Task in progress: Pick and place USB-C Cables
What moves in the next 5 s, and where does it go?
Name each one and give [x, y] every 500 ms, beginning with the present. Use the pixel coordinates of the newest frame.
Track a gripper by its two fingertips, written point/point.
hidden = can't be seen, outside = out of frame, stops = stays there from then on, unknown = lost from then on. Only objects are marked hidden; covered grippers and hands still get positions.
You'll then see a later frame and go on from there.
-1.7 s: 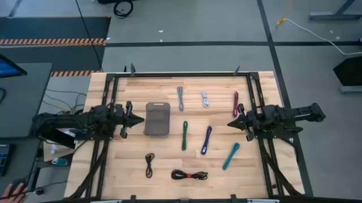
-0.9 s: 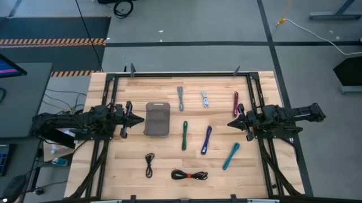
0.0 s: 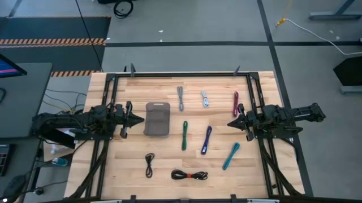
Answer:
robot's left gripper: [145, 120]/[145, 121] [145, 120]/[145, 121] [145, 120]/[145, 121] [144, 119]/[144, 120] [144, 114]/[144, 115] [143, 106]/[143, 106] [144, 96]/[145, 100] [144, 118]/[146, 121] [146, 140]/[149, 143] [141, 154]/[145, 157] [146, 154]/[150, 157]
robot's right gripper: [228, 125]/[227, 124] [228, 125]/[227, 124] [228, 125]/[227, 124] [228, 125]/[227, 124] [229, 120]/[229, 119] [240, 101]/[240, 101] [240, 92]/[239, 88] [237, 88]/[236, 83] [236, 88]/[235, 83] [235, 90]/[235, 85] [236, 91]/[235, 86]

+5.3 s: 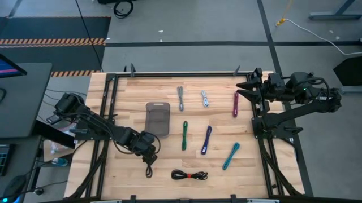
small black coiled cable: [149, 165] [149, 165] [150, 165] [154, 165] [158, 161] [157, 143] [156, 120] [157, 109] [159, 113] [161, 122] [162, 125]
robot's left gripper: [146, 152]/[150, 157] [146, 152]/[150, 157] [147, 154]/[149, 157] [149, 157]/[149, 157] [155, 153]/[155, 153] [152, 130]/[152, 130] [154, 106]/[154, 107] [157, 93]/[157, 93] [159, 104]/[159, 104] [160, 113]/[160, 113] [160, 115]/[160, 115]

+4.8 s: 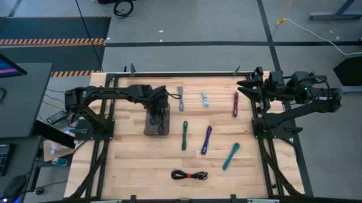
maroon coiled cable: [235, 104] [235, 104] [235, 104] [235, 104] [235, 104] [235, 104] [235, 104] [235, 104] [235, 104] [232, 105] [223, 106]
robot's left gripper: [160, 114]/[160, 114] [159, 116]/[159, 116] [160, 115]/[160, 117] [167, 108]/[168, 111] [172, 99]/[173, 102] stops
robot's right gripper: [236, 88]/[236, 83] [236, 88]/[236, 83] [236, 88]/[236, 83] [226, 91]/[227, 87] [230, 111]/[233, 108] [238, 119]/[242, 116] [233, 121]/[240, 118] [231, 116]/[238, 114] [230, 112]/[237, 111] [231, 114]/[237, 112] [229, 115]/[230, 115]

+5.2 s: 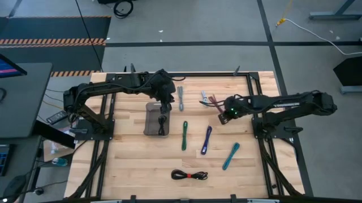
maroon coiled cable: [218, 107] [211, 89] [204, 91] [198, 92] [198, 92] [197, 92] [197, 93] [195, 99] [183, 108] [166, 116] [162, 110]
robot's left gripper: [174, 99]/[175, 101] [191, 91]/[192, 95] [198, 82]/[197, 91] [200, 83]/[198, 92] [200, 82]/[199, 91] [199, 85]/[199, 86] [200, 85]/[200, 86] [198, 92]/[198, 93] [181, 115]/[181, 115] [168, 118]/[168, 119] [166, 103]/[166, 103]
robot's right gripper: [222, 115]/[223, 115] [217, 101]/[217, 100] [211, 101]/[212, 100] [204, 105]/[204, 104] [202, 103]/[202, 102] [202, 103]/[202, 102] [201, 108]/[201, 99] [213, 103]/[212, 94] [224, 99]/[223, 91] stops

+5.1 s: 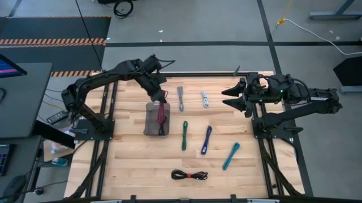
maroon coiled cable: [162, 108] [158, 104] [161, 119] [160, 122] stops
robot's left gripper: [166, 102]/[166, 103] [163, 100]/[163, 100] [164, 114]/[165, 114] [160, 115]/[160, 116] [161, 116]/[162, 117] [162, 115]/[164, 116] [162, 101]/[164, 103] [165, 84]/[166, 87] [160, 88]/[160, 93] [157, 91]/[158, 95] [156, 92]/[157, 96]
robot's right gripper: [223, 101]/[222, 93] [222, 101]/[222, 93] [223, 102]/[222, 94] [223, 102]/[222, 94] [223, 102]/[222, 94] [223, 102]/[222, 94] [223, 103]/[221, 95] [219, 107]/[218, 99] [203, 119]/[202, 111] [190, 126]/[192, 121] [198, 146]/[201, 141]

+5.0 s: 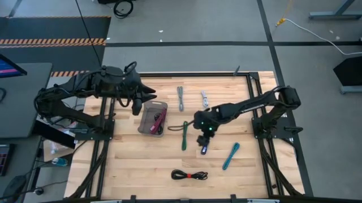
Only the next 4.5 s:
teal coiled cable: [231, 156] [231, 156] [231, 156] hidden hidden hidden [210, 121] [209, 116] [209, 115] [207, 111]
robot's left gripper: [156, 92]/[157, 97] [156, 92]/[157, 97] [155, 93]/[156, 97] [155, 93]/[156, 98] [155, 94]/[156, 98] [153, 95]/[154, 100] [164, 95]/[164, 100] [198, 113]/[196, 117] [202, 102]/[200, 107] [202, 102]/[197, 111]
robot's right gripper: [200, 147]/[203, 142] [222, 152]/[228, 147] [224, 154]/[233, 155] [226, 158]/[234, 159] [226, 158]/[231, 158] [220, 151]/[221, 151] [210, 121]/[211, 120] [206, 121]/[206, 120] [208, 121]/[208, 120] [207, 116]/[208, 115]

